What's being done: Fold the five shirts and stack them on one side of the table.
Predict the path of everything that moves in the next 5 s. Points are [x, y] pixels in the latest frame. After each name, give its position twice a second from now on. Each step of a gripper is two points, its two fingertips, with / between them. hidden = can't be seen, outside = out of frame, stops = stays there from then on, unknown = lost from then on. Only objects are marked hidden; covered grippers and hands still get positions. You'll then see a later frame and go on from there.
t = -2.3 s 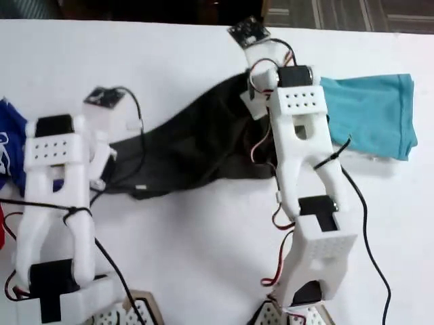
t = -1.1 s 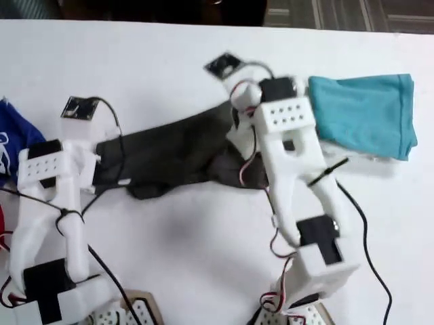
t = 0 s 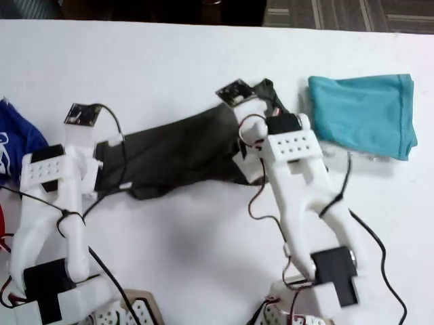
dark olive printed T-shirt: [203, 146] [207, 152] [210, 156] [210, 156] [210, 156] [210, 156] [210, 156] [208, 152] [202, 147] [195, 142] [188, 137]
left gripper: [79, 175]/[75, 175] [79, 175]/[75, 175] [79, 175]/[75, 175] [79, 175]/[75, 175] [79, 175]/[75, 175] [79, 175]/[75, 175] [79, 175]/[75, 175] [86, 180]/[82, 180] [78, 164]/[74, 164] [66, 144]/[61, 144] [54, 123]/[48, 123]
right gripper: [264, 179]/[268, 177] [271, 207]/[275, 205] [268, 204]/[279, 199] [266, 206]/[279, 200] [265, 207]/[279, 201] [264, 209]/[278, 203] [270, 205]/[276, 203] [281, 194]/[285, 192] [294, 162]/[299, 160] [307, 127]/[314, 124] [319, 91]/[328, 89]

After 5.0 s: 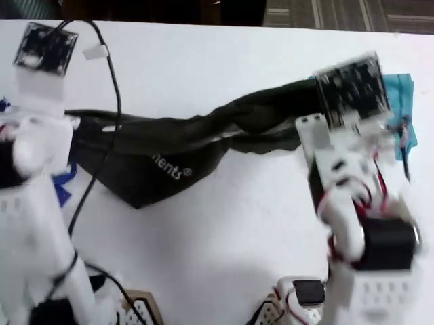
dark olive printed T-shirt: [188, 137] [207, 150] [207, 170] [209, 190] [218, 207] [221, 211] [227, 206] [213, 165] [208, 153] [207, 167] [207, 174]
left gripper: [54, 123]/[48, 123] [36, 129]/[29, 129] [19, 134]/[13, 134] [5, 139]/[0, 140] [7, 144]/[2, 146] [18, 152]/[10, 153] [20, 160]/[12, 161] [54, 88]/[47, 88] [88, 65]/[83, 64] [106, 96]/[101, 95] [106, 130]/[102, 129]
right gripper: [319, 91]/[328, 89] [343, 101]/[359, 96] [361, 112]/[382, 107] [384, 130]/[407, 126] [415, 169]/[433, 168] [413, 169]/[432, 168] [395, 145]/[413, 143] [323, 52]/[334, 50] [295, 44]/[303, 42] [281, 88]/[288, 86] [282, 118]/[289, 116]

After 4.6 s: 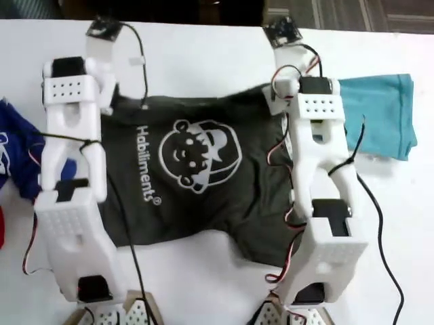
dark olive printed T-shirt: [207, 170] [207, 175] [205, 185] [207, 192] [207, 192] [207, 192] [207, 192] [207, 191] [206, 188] [206, 185] [205, 183]
left gripper: [109, 104]/[104, 103] [105, 137]/[101, 135] [96, 174]/[92, 173] [98, 217]/[94, 216] [100, 225]/[96, 224] [105, 230]/[95, 226] [103, 220]/[89, 212] [98, 191]/[83, 181] [104, 168]/[94, 161] [110, 145]/[104, 142] [103, 148]/[95, 144]
right gripper: [279, 97]/[285, 95] [283, 123]/[290, 121] [292, 164]/[297, 161] [301, 227]/[307, 224] [314, 240]/[320, 237] [310, 246]/[322, 240] [312, 242]/[327, 235] [314, 219]/[326, 212] [301, 190]/[310, 185] [288, 161]/[295, 158] [279, 167]/[288, 162]

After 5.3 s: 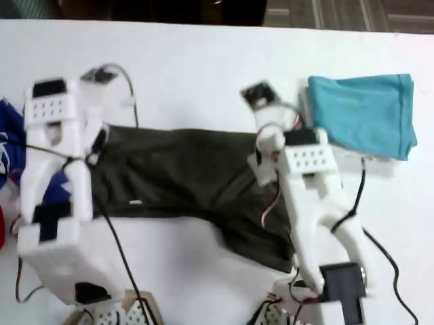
left gripper: [94, 160]/[81, 152] [101, 207]/[85, 202] [97, 213]/[90, 211] stops
right gripper: [274, 184]/[288, 177] [262, 240]/[276, 230] [257, 252]/[270, 242] [257, 255]/[270, 245] [261, 251]/[271, 243] [257, 255]/[262, 251] [261, 244]/[268, 238] [284, 210]/[296, 202] [284, 173]/[294, 167] [284, 153]/[291, 149] [282, 177]/[292, 170]

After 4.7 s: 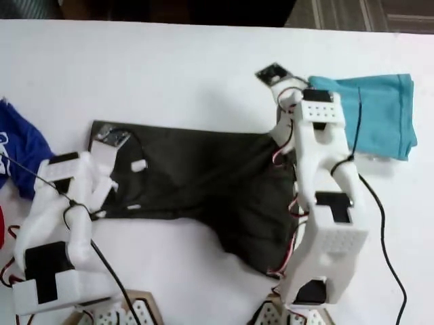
right gripper: [287, 149]/[292, 146] [279, 195]/[292, 187] [259, 243]/[272, 233] [246, 238]/[258, 228] [247, 232]/[253, 227] [257, 235]/[266, 228] [267, 238]/[279, 229] [271, 240]/[284, 230] [271, 240]/[282, 231] [273, 250]/[280, 243] [276, 257]/[280, 254]

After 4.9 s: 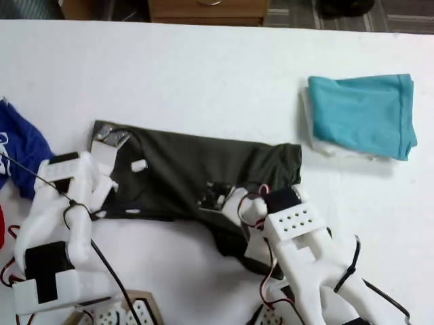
right gripper: [275, 259]/[279, 256] [281, 248]/[285, 245] [284, 185]/[288, 182] [271, 179]/[275, 176] [266, 176]/[273, 173] [269, 169]/[279, 163] [253, 171]/[266, 162] [210, 194]/[223, 183] [208, 209]/[214, 203] [203, 207]/[208, 202] [214, 215]/[222, 207]

